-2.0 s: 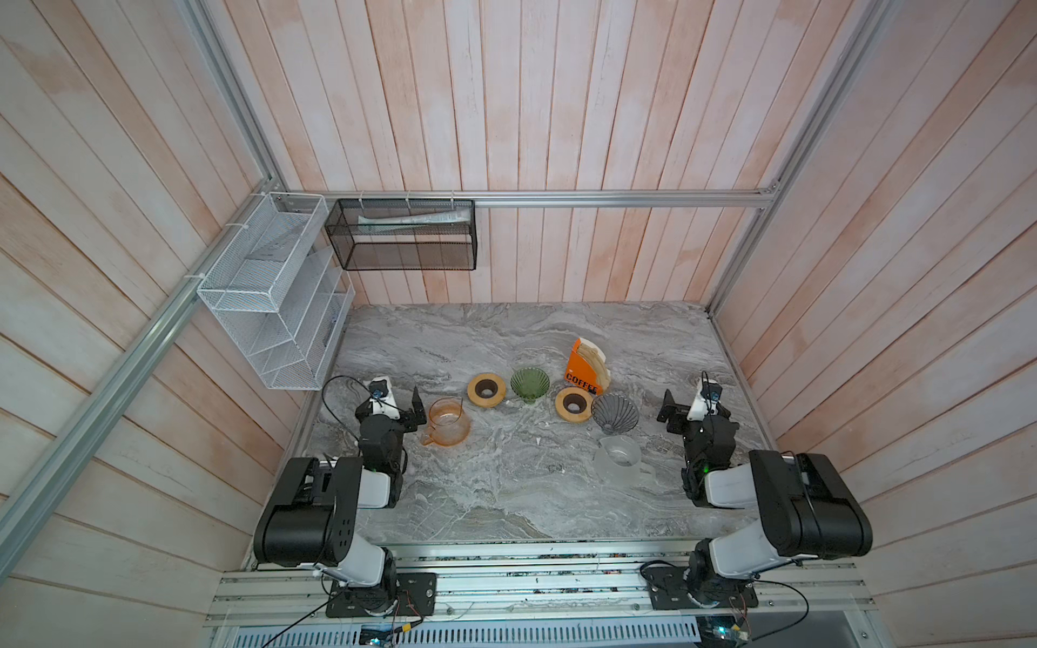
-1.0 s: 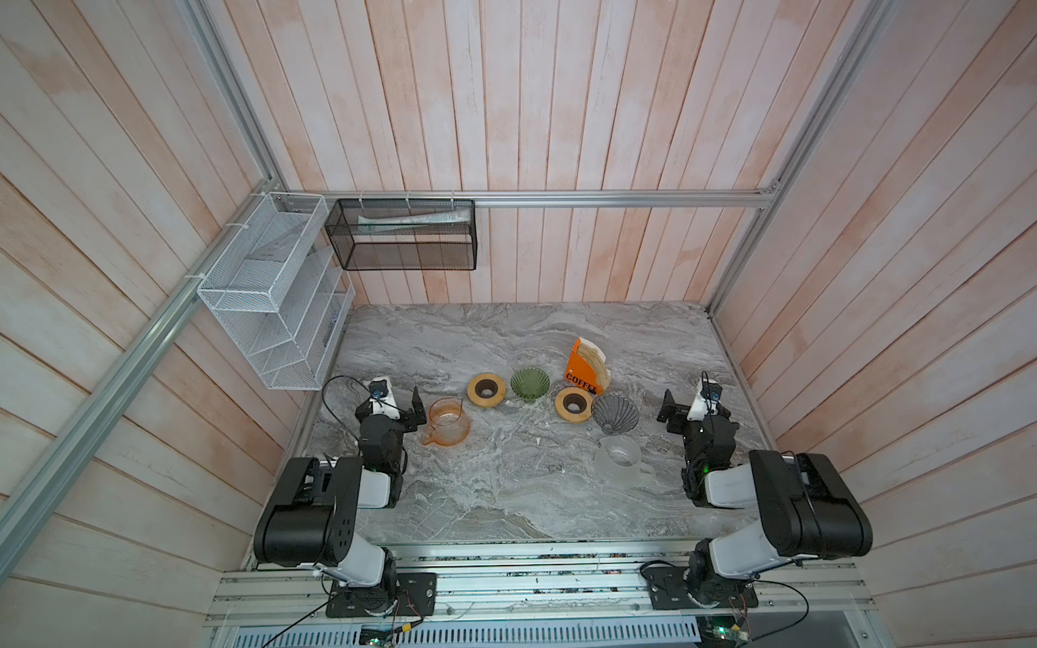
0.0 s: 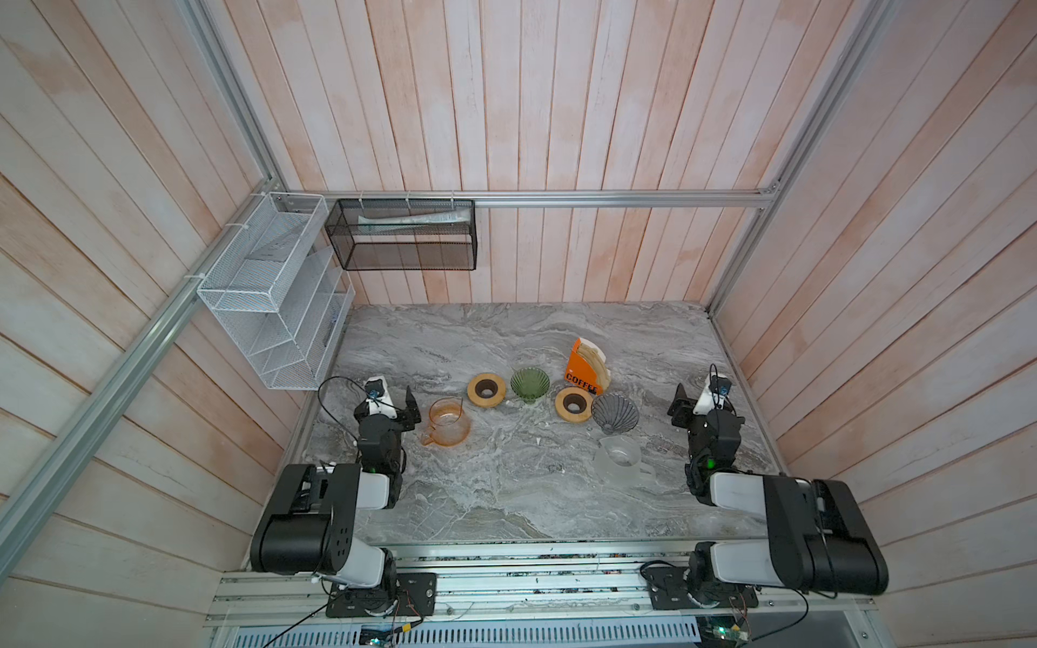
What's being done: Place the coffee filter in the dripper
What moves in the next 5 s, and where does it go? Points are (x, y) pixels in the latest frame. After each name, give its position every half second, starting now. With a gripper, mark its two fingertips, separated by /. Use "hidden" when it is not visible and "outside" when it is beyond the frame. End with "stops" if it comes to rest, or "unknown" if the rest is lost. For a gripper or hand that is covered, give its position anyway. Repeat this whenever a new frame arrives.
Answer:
left gripper: (371, 387)/(408, 386) (374, 369)/(412, 366) (411, 379)/(446, 376) (421, 382)/(453, 378) stops
right gripper: (679, 382)/(715, 381) (668, 379)/(703, 379) (644, 423)/(670, 419) (637, 461)/(654, 445) (633, 467)/(649, 450) (634, 467)/(647, 450) (635, 467)/(647, 451) (634, 467)/(644, 455) (631, 468)/(639, 459) stops

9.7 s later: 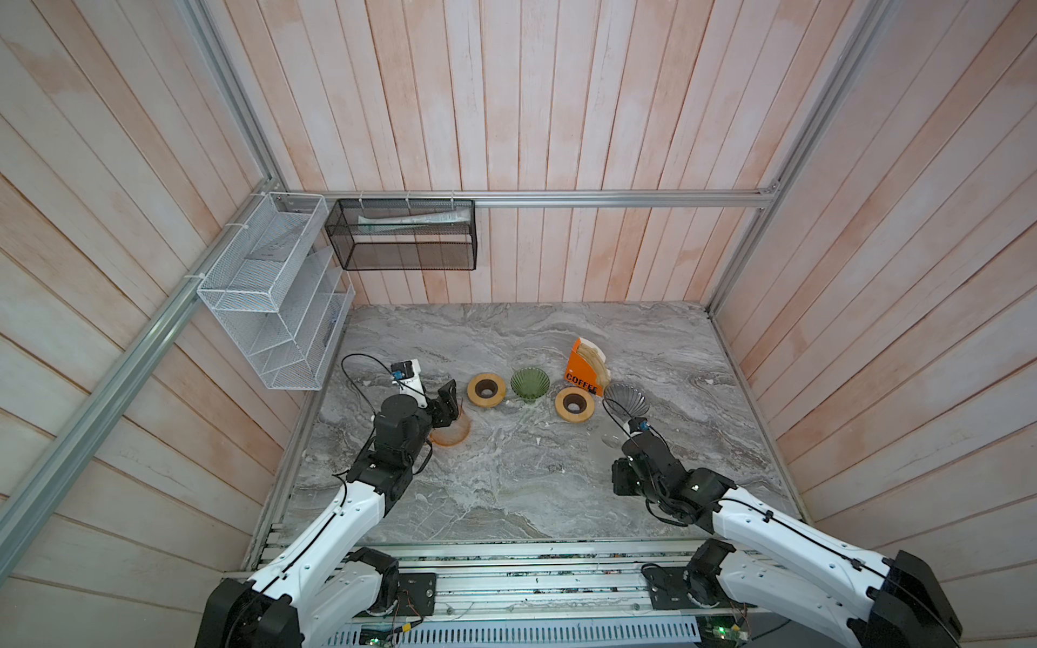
clear glass carafe: (603, 444) (603, 447) (599, 454) (591, 463) (583, 468) (578, 473) stops
right gripper: (612, 470)/(621, 463) (609, 473)/(617, 467) (606, 480)/(614, 473) (596, 489)/(604, 483) (583, 495)/(591, 490) (574, 502)/(583, 497) (573, 511)/(587, 506) (576, 518)/(595, 513) (582, 518)/(601, 514) (593, 513)/(614, 508) (600, 505)/(621, 501)

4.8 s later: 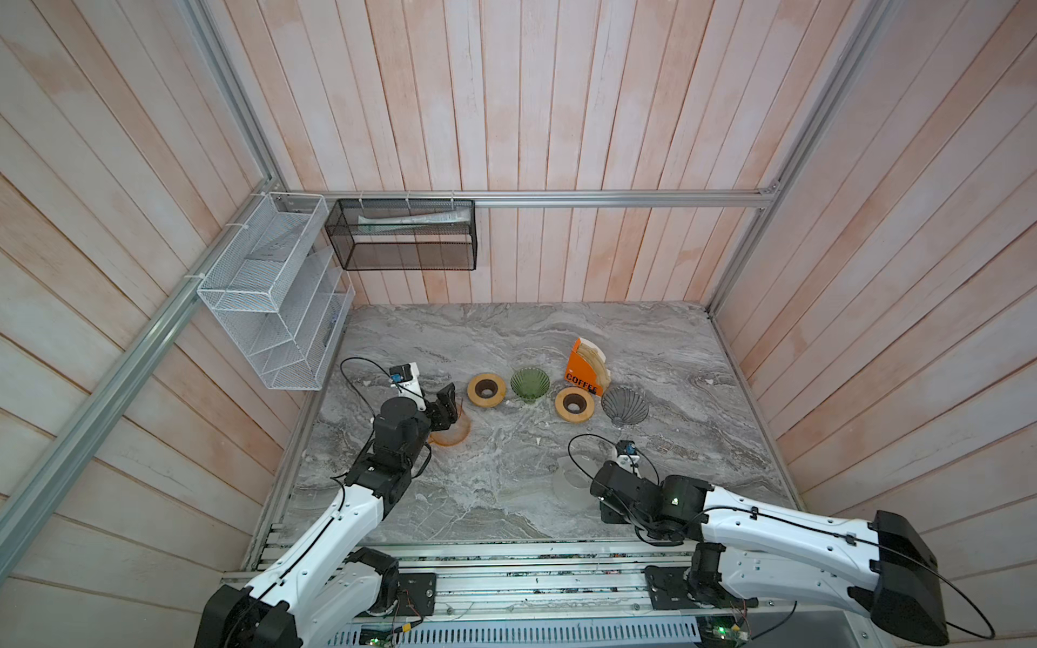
left gripper: (421, 384)/(454, 381) (421, 384)/(454, 382) (423, 381)/(455, 377) (435, 373)/(463, 370) (447, 364)/(470, 363) (459, 356)/(478, 356) (462, 371)/(480, 370) (465, 386)/(483, 384) stops
right gripper: (599, 509)/(621, 504) (601, 501)/(622, 496) (599, 491)/(621, 484) (602, 462)/(617, 453) (604, 434)/(613, 421) (606, 405)/(609, 389) stops

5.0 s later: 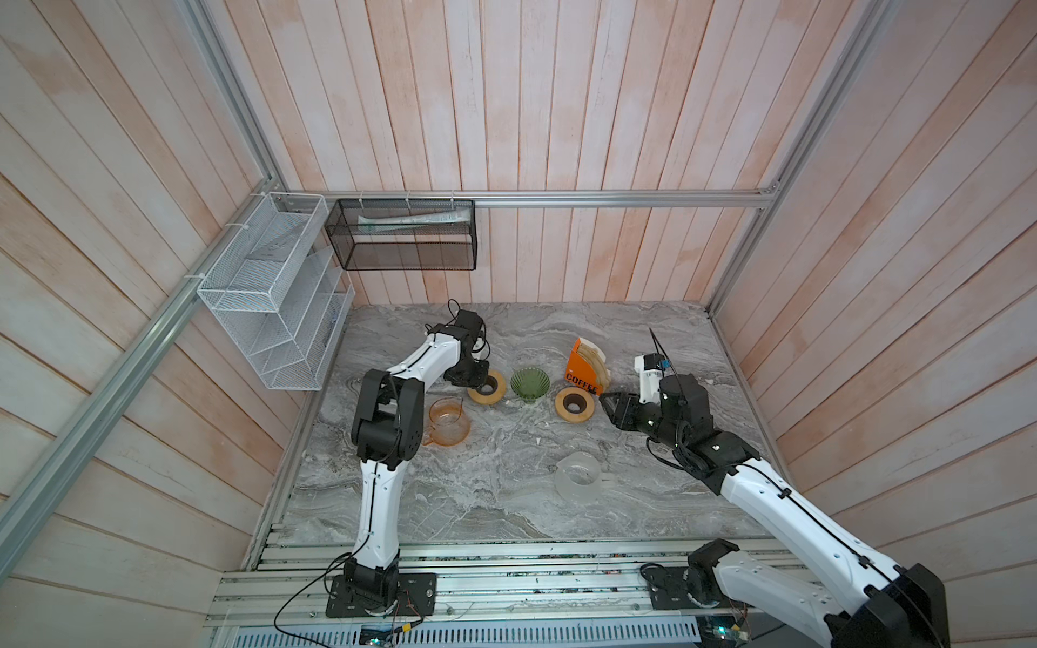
wooden ring holder: (486, 387) (499, 363) (528, 364) (577, 434) (586, 454) (584, 460) stops
left gripper: (472, 387)/(481, 386) (485, 365)/(495, 363) (514, 366)/(525, 364) (564, 432)/(574, 427) (573, 449)/(583, 444) (571, 455)/(581, 450) (572, 461)/(582, 456) stops
right gripper: (604, 408)/(606, 392) (612, 406)/(612, 389) (622, 407)/(620, 388) stops

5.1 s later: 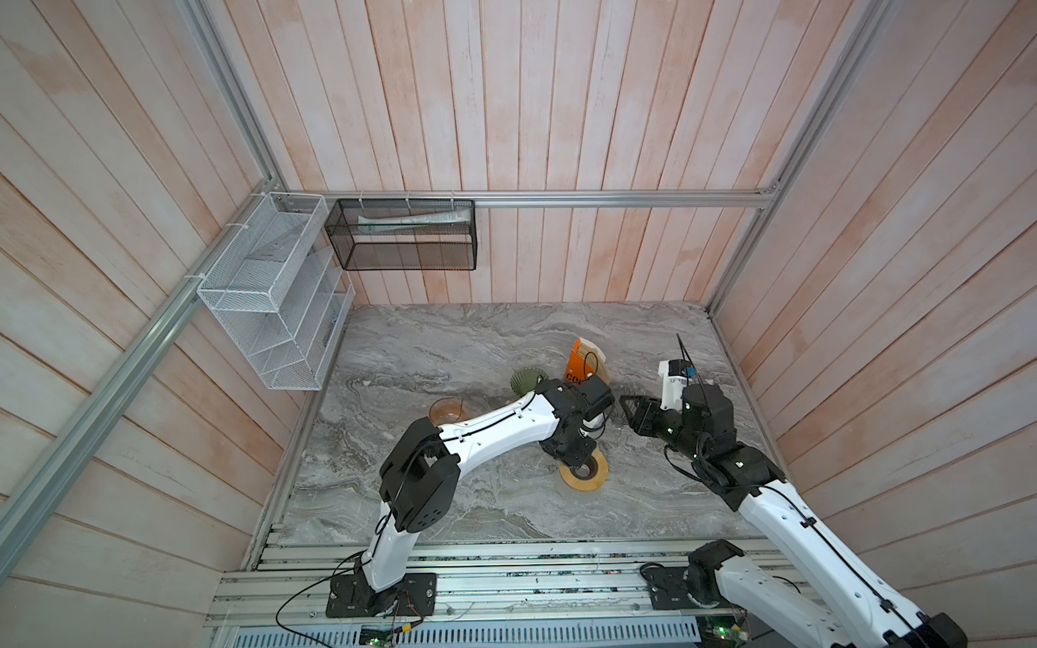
left gripper: (569, 465)/(582, 460) (566, 465)/(584, 460) (564, 464)/(586, 460) (564, 460)/(588, 457) (566, 450)/(589, 448) (571, 404)/(590, 391) (565, 388)/(585, 369) stops
right gripper: (625, 413)/(622, 395) (625, 413)/(622, 395) (625, 413)/(622, 395) (625, 414)/(622, 396) (628, 414)/(624, 396) (645, 412)/(644, 394) (647, 415)/(649, 398) (641, 416)/(646, 401) (637, 414)/(644, 403) stops

